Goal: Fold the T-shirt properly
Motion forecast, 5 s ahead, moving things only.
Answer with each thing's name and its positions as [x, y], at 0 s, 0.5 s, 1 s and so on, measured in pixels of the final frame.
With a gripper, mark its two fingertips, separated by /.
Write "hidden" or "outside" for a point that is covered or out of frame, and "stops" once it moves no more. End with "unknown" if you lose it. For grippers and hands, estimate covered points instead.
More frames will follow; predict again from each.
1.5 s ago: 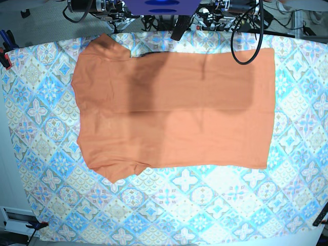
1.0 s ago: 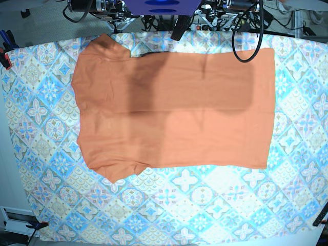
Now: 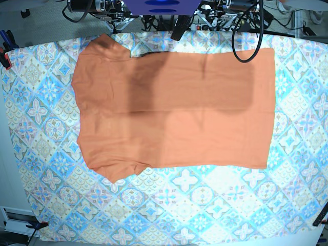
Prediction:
robot's left gripper: [212, 14]/[212, 14] [225, 10]/[224, 10] [242, 0]/[241, 0] outside outside outside [276, 15]/[274, 16] [272, 57]/[269, 58] [267, 71]/[264, 71] [277, 58]/[274, 58] outside
robot's right gripper: [123, 14]/[123, 14] [113, 6]/[112, 6] outside outside outside outside [66, 1]/[63, 1] [58, 23]/[54, 22] [52, 48]/[48, 48] [65, 49]/[61, 48] [83, 53]/[68, 53]

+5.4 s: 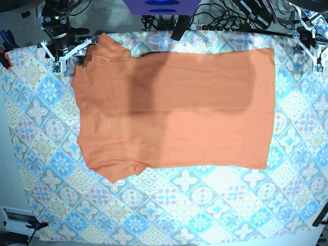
robot's left gripper: [316, 44]/[307, 42] [294, 51]/[285, 49] [284, 55]/[276, 53] [281, 54]/[272, 52] [281, 55]/[272, 52] [282, 56]/[273, 53] [282, 56]/[273, 53] [279, 56]/[271, 53] [267, 60]/[259, 57] stops
robot's right gripper: [82, 57]/[68, 57] [80, 58]/[66, 58] [80, 56]/[66, 56] [80, 54]/[66, 54] [86, 59]/[74, 58] [87, 50]/[76, 48] [89, 46]/[78, 43] [93, 42]/[82, 43] [96, 42]/[84, 43] [98, 40]/[86, 43] [115, 43]/[103, 45]

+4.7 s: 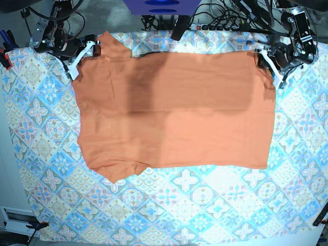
orange T-shirt: [171, 109] [170, 109] [168, 108] [166, 107] [164, 106] [163, 106] [163, 108] [164, 112] [167, 118] [169, 121] [169, 123]
robot's left gripper: [267, 60]/[259, 57] [267, 60]/[258, 57] [264, 59]/[262, 58] [265, 57]/[264, 57] [260, 55]/[259, 54] [269, 59]/[269, 59] [270, 62]/[269, 62] [273, 70]/[273, 70] [286, 74]/[285, 74] [288, 82]/[287, 82] [285, 87]/[285, 87]
robot's right gripper: [103, 44]/[91, 46] [118, 43]/[107, 45] [98, 39]/[97, 39] [86, 47]/[85, 47] [81, 45]/[81, 45] [81, 45]/[81, 45] [75, 51]/[75, 52] [76, 61]/[75, 61] [79, 72]/[79, 72] [81, 83]/[81, 83] [81, 84]/[81, 84]

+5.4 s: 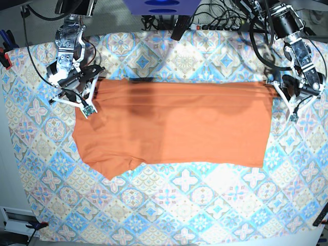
robot's left gripper: [286, 90]/[285, 90] [286, 94]/[283, 94] [289, 96]/[279, 93] [290, 94]/[279, 91] [298, 103]/[286, 102] [292, 88]/[276, 85] [285, 89]/[270, 86] [273, 90]/[258, 85] [274, 89]/[259, 85] [274, 91]/[259, 87] [261, 96]/[250, 91]
robot's right gripper: [80, 90]/[80, 90] [82, 99]/[82, 100] [86, 94]/[79, 98] [76, 102]/[63, 107] [78, 105]/[64, 111] [79, 97]/[63, 103] [76, 89]/[57, 96] [71, 87]/[52, 93] [77, 85]/[58, 89] [85, 88]/[67, 90] [86, 88]/[69, 91]

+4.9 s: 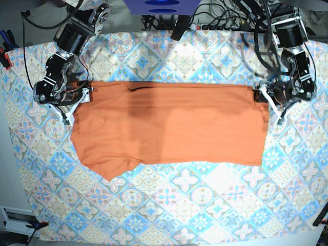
orange T-shirt: [167, 125] [165, 125] [165, 124] [154, 107] [150, 98] [150, 94] stops
robot's left gripper: [266, 94]/[253, 89] [255, 94]/[249, 91] [251, 90]/[248, 89] [246, 73]/[244, 72] [246, 62]/[244, 61] [252, 60]/[249, 59] [263, 60]/[253, 56] [269, 61]/[258, 56] [269, 61]/[258, 56] [287, 75]/[275, 70] [286, 100]/[274, 96]
robot's right gripper: [86, 88]/[69, 90] [78, 88]/[75, 89] [76, 82]/[74, 83] [64, 63]/[63, 63] [56, 52]/[55, 52] [56, 52]/[54, 53] [49, 59]/[40, 61] [49, 64]/[37, 67] [50, 62]/[36, 67] [38, 77]/[24, 81] [36, 95]/[21, 99]

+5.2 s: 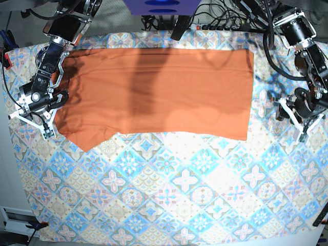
robot's left gripper: [290, 114]/[278, 110] [274, 118]/[262, 114] [268, 125]/[255, 120] [249, 133]/[237, 130] [245, 132]/[233, 130] [245, 130]/[233, 128] [243, 129]/[232, 127] [242, 127]/[231, 125] [224, 114]/[217, 109] [229, 107]/[225, 104] [232, 107]/[230, 106]
robot's right gripper: [43, 101]/[28, 106] [49, 106]/[25, 114] [55, 113]/[32, 122] [65, 124]/[42, 133] [84, 132]/[64, 142] [100, 131]/[81, 142] [88, 131]/[70, 141] [90, 131]/[72, 140] [91, 132]/[77, 138] [84, 134]/[82, 135] [78, 132]/[77, 133]

